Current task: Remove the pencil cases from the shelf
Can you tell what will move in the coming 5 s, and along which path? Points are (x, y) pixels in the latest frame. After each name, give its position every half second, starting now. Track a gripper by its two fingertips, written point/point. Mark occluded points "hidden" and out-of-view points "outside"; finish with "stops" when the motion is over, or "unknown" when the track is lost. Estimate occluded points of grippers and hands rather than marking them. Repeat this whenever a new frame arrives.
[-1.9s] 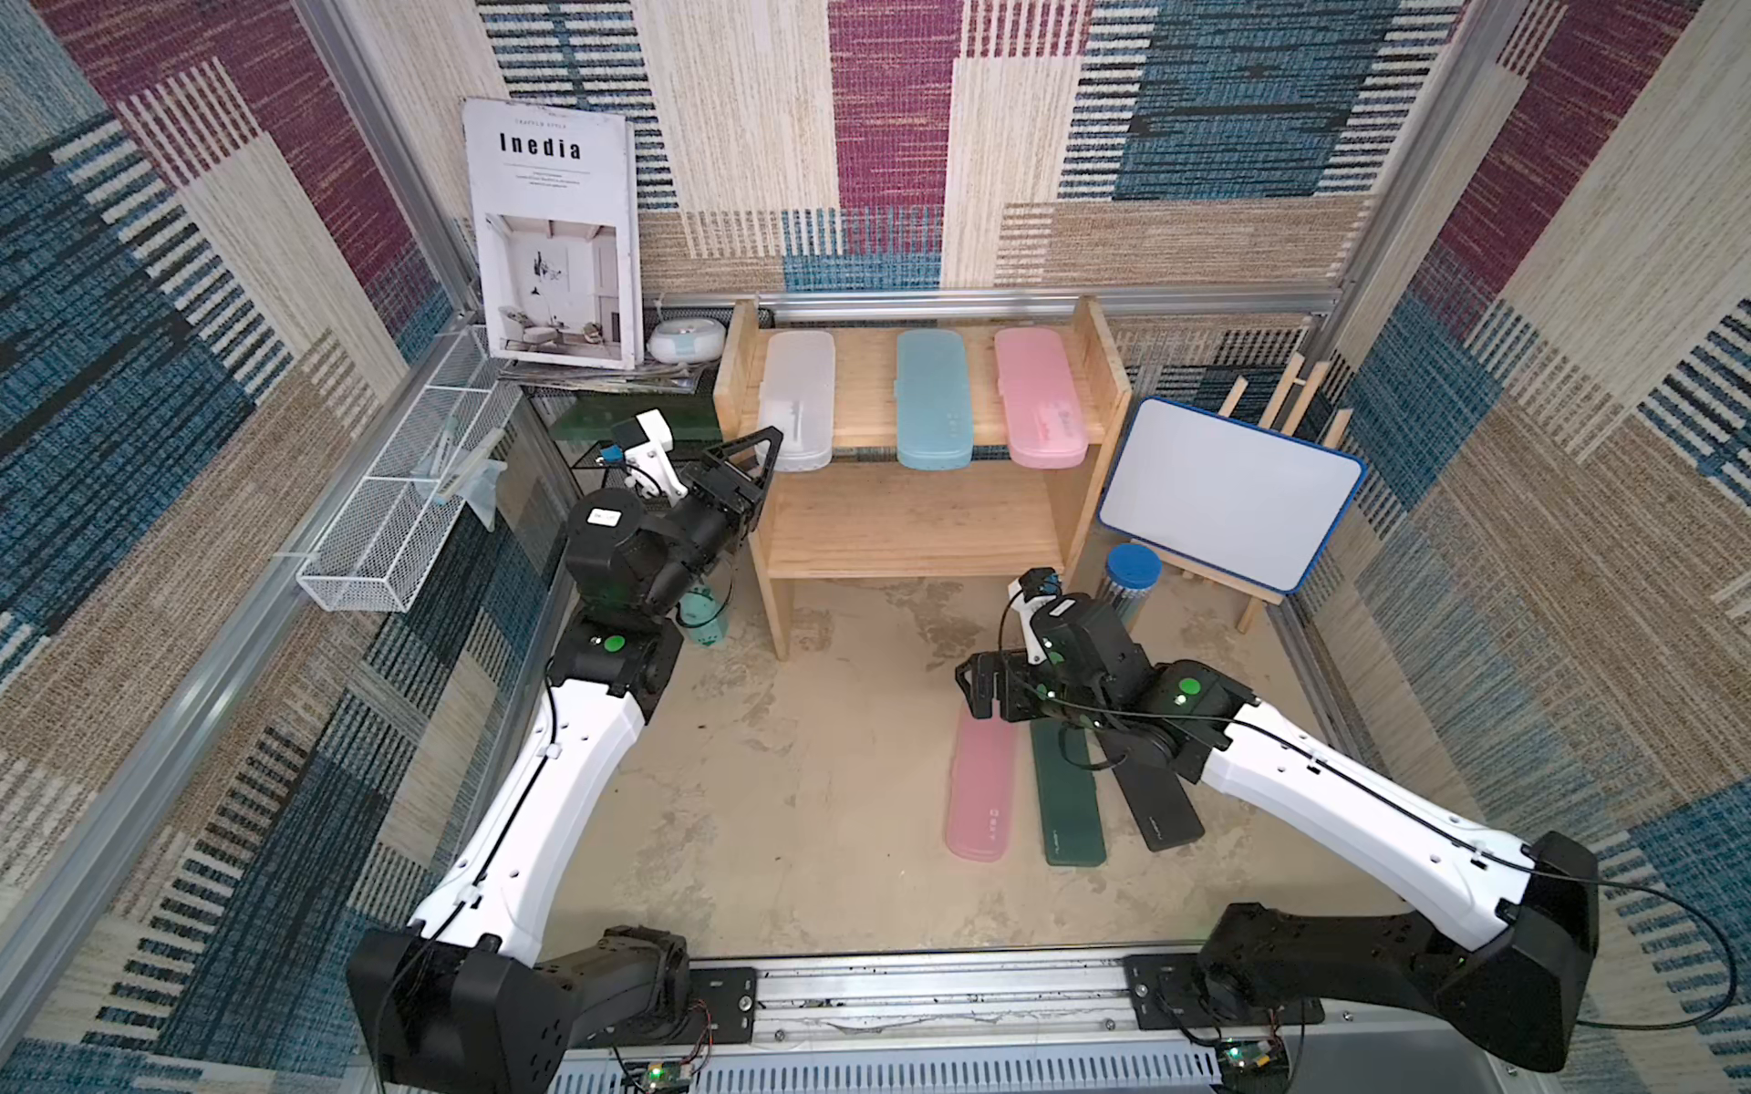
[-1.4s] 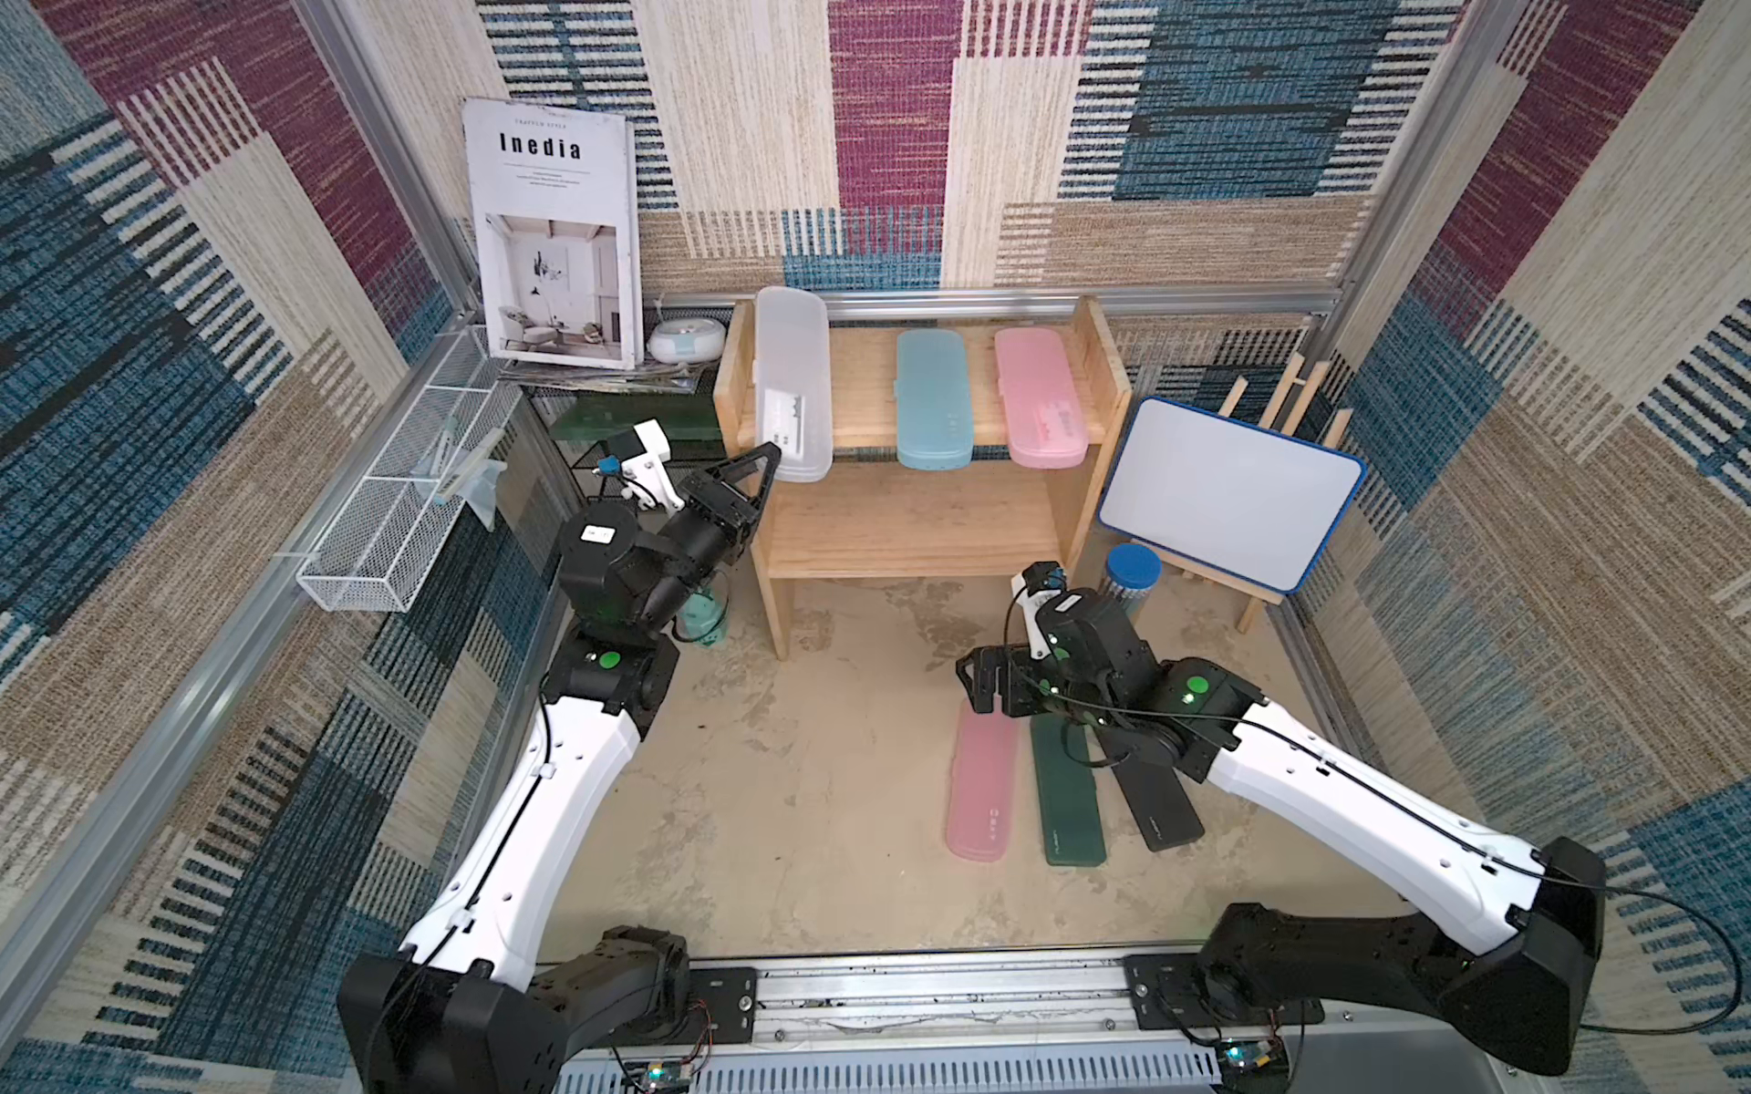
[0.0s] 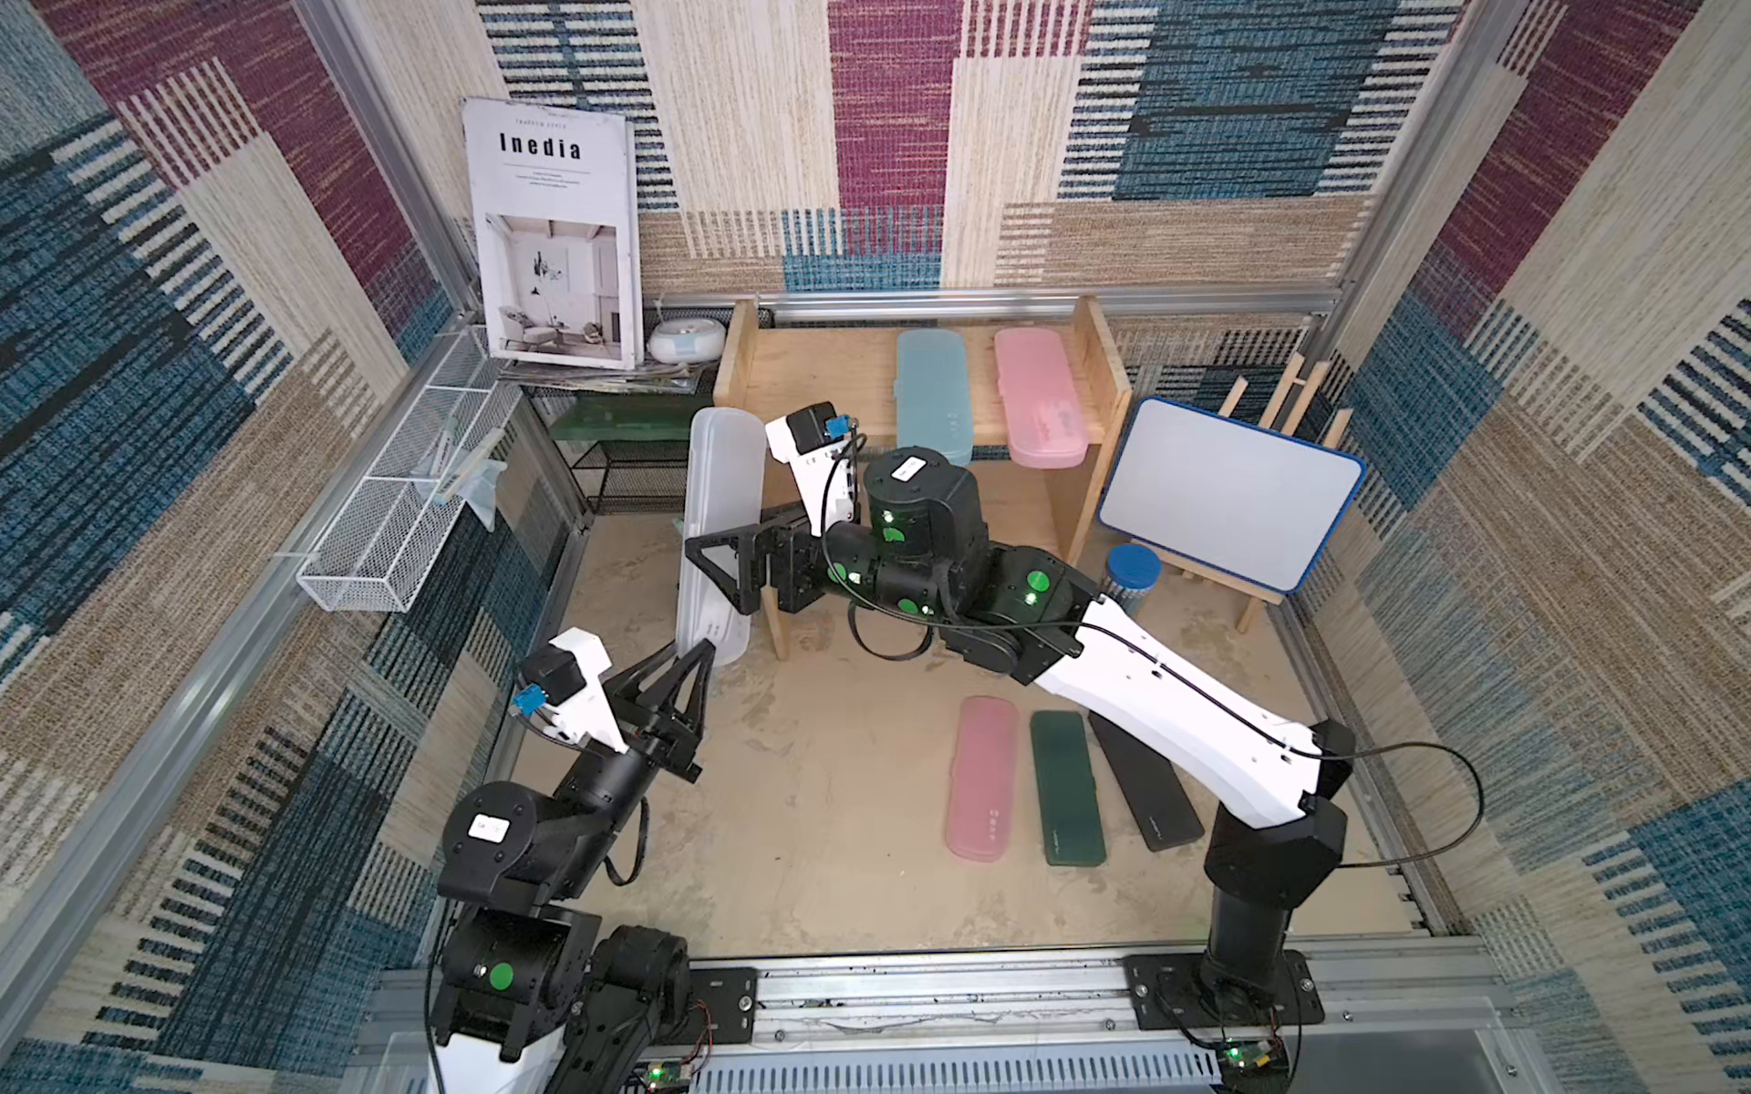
translucent white pencil case: (719, 536) (723, 546) (792, 624) (881, 734) (912, 781) stops
robot's left gripper: (696, 638)/(712, 643) (696, 652)/(712, 658) (653, 643)/(702, 650) (659, 647)/(708, 640) (664, 644)/(713, 634) (665, 644)/(715, 634) (667, 644)/(717, 634) (666, 643)/(722, 630) (753, 516)/(779, 487) (888, 463)/(908, 424) (918, 467)/(933, 432)
robot's right gripper: (686, 549)/(757, 519) (680, 554)/(746, 532) (722, 595)/(780, 574) (883, 768)/(941, 767) (877, 777)/(934, 779) (892, 791)/(951, 792) (887, 783)/(946, 779) (880, 757)/(949, 749) (911, 644)/(987, 632) (991, 615)/(1074, 611) (1021, 614)/(1105, 614)

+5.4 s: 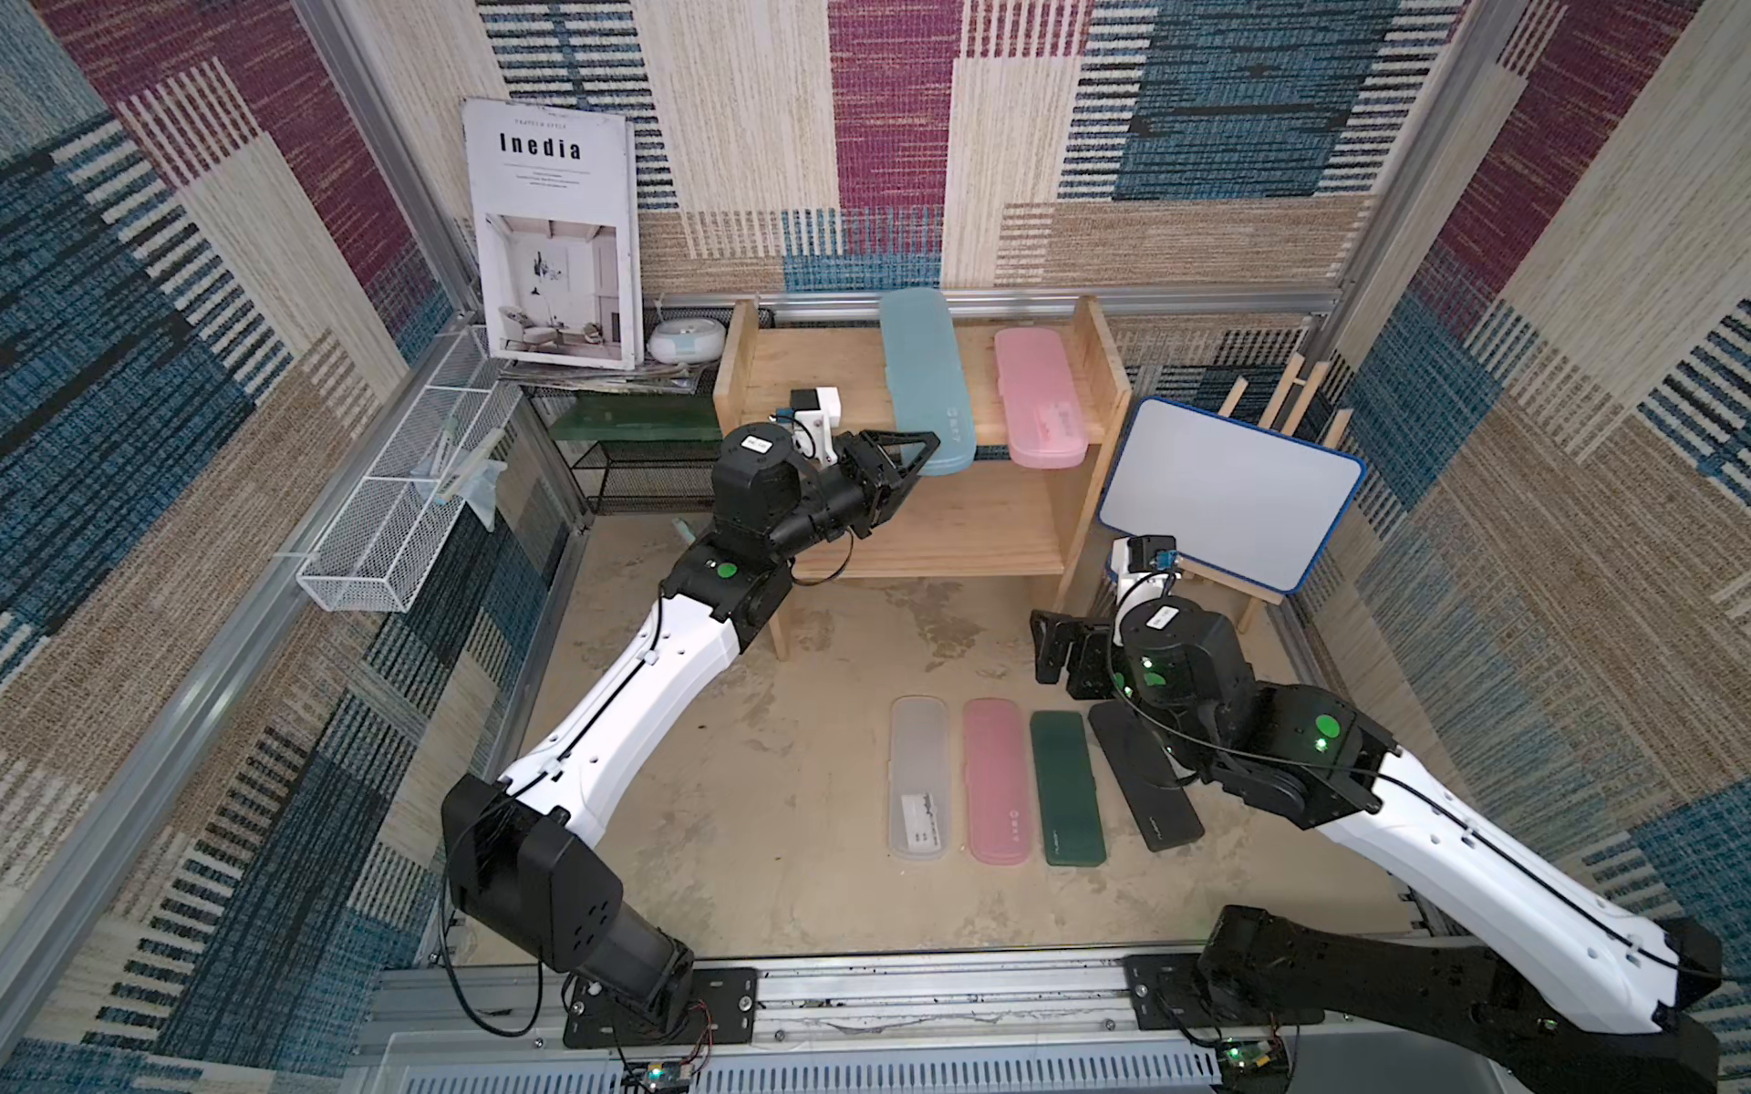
light blue pencil case: (928, 380) (869, 435) (807, 514) (788, 542) (795, 568) (861, 667) (885, 763) (863, 774) stops
robot's left gripper: (927, 456)/(934, 439) (877, 496)/(885, 489) (796, 616)/(809, 618) (784, 633)/(798, 636) (771, 642)/(794, 648) (678, 645)/(743, 642) (669, 662)/(737, 653) (671, 665)/(739, 655) (665, 673)/(735, 662) (685, 640)/(751, 627) (818, 560)/(863, 540)
robot's right gripper: (1033, 616)/(1117, 617) (1012, 600)/(1094, 594) (851, 567)/(922, 540) (755, 575)/(821, 545) (743, 568)/(797, 547) (832, 683)/(886, 670) (846, 751)/(901, 762) (817, 752)/(873, 757) (817, 773)/(879, 774) (793, 713)/(864, 702) (967, 664)/(1044, 649)

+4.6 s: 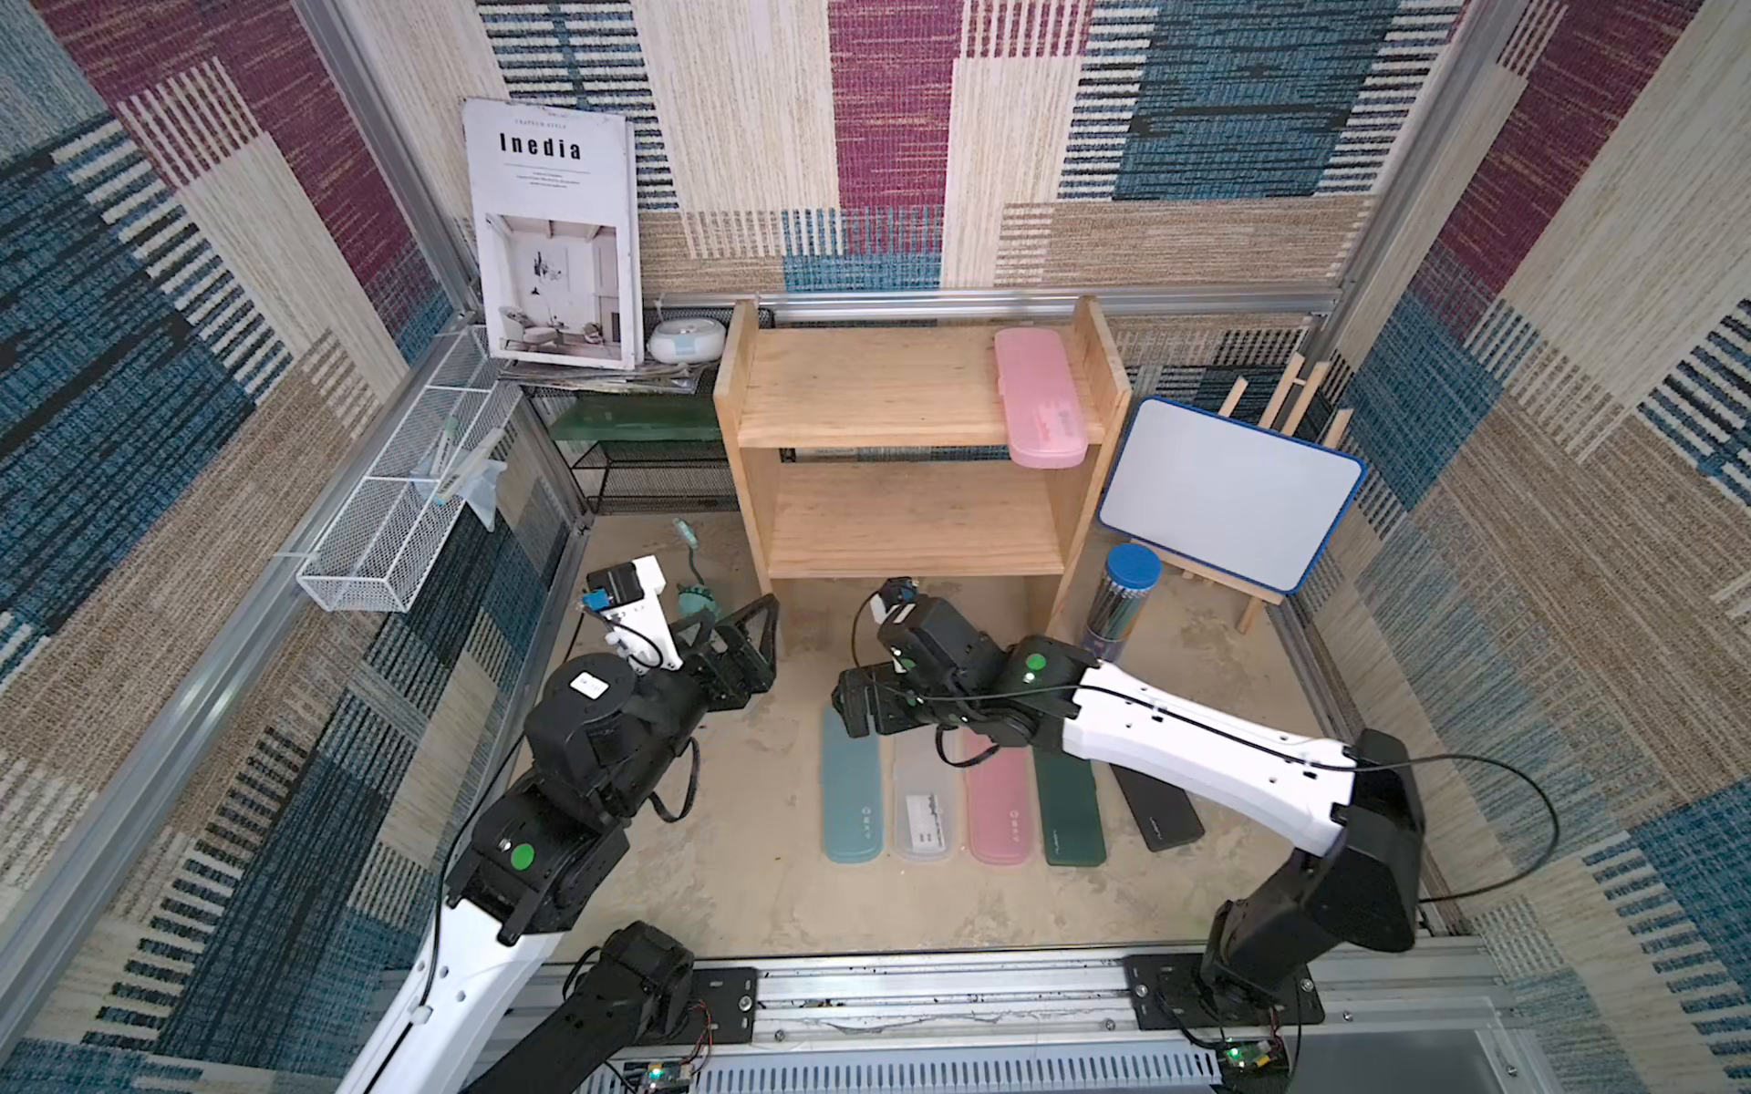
pink pencil case with label: (1040, 397) (1040, 397) (1040, 397) (1041, 393) (1046, 379) (1043, 374) (950, 454) (855, 523) (833, 541) (831, 546) (842, 569)
robot's left gripper: (714, 612)/(775, 600) (851, 545)/(893, 523) (955, 498)/(996, 469) (1015, 468)/(1050, 433) (1038, 442)/(1061, 416) (1037, 449)/(1049, 435) (951, 535)/(962, 532) (852, 608)/(866, 609) (838, 619)/(853, 619) (830, 627)/(845, 627) (806, 626)/(849, 628)
robot's right gripper: (833, 699)/(905, 684) (1007, 643)/(1088, 634) (1075, 596)/(1163, 598) (1079, 596)/(1168, 599) (1074, 601)/(1163, 603) (1067, 606)/(1155, 607) (1027, 584)/(1113, 580) (850, 541)/(930, 522) (795, 558)/(865, 538) (793, 563)/(862, 546) (803, 579)/(857, 565)

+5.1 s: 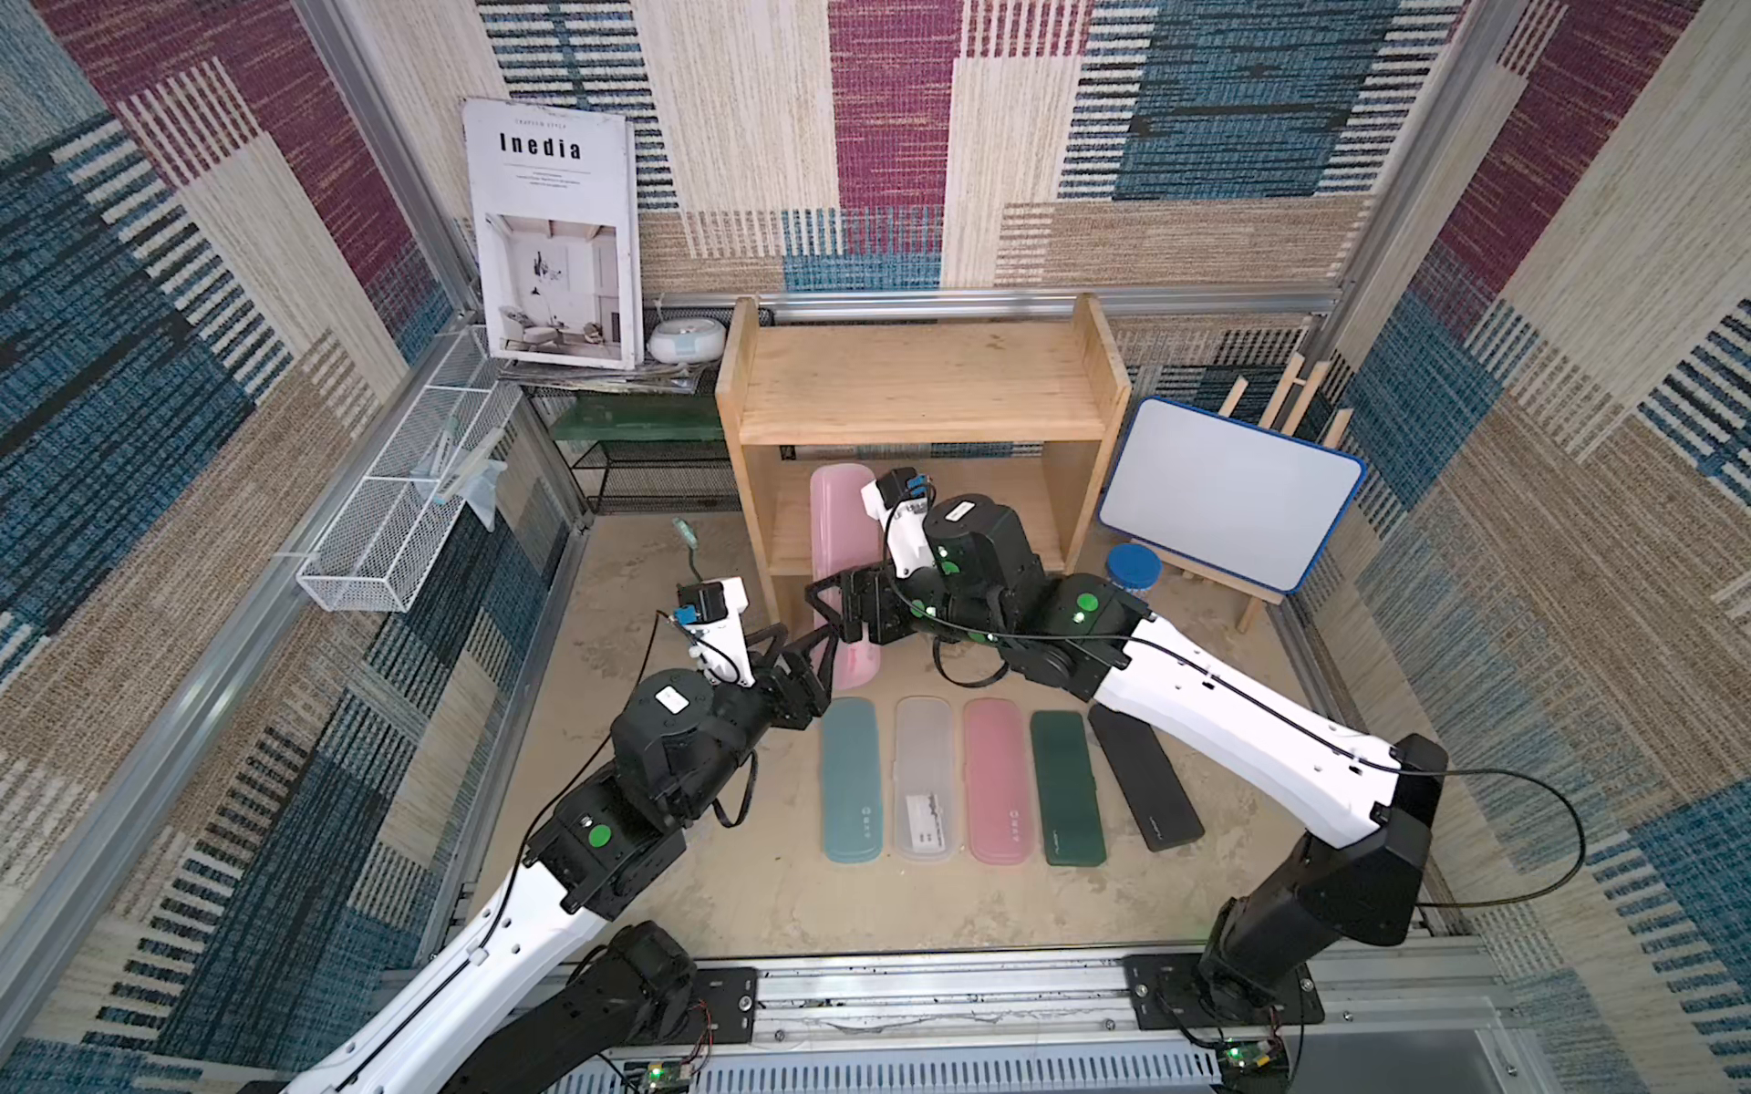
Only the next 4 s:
pink pencil case with label: (845, 577) (832, 752) (782, 761) (770, 771) stops
robot's left gripper: (782, 626)/(832, 625) (640, 654)/(707, 633) (604, 678)/(677, 652) (604, 688)/(680, 662) (641, 683)/(730, 665) (622, 668)/(696, 652) (649, 683)/(719, 674) (652, 665)/(722, 657) (652, 665)/(721, 656)
robot's right gripper: (808, 595)/(863, 579) (797, 756)/(852, 749) (731, 765)/(786, 765) (730, 770)/(797, 770) (872, 684)/(948, 664) (1150, 595)/(1239, 614) (1166, 599)/(1248, 613) (1143, 639)/(1214, 645) (1133, 644)/(1203, 644)

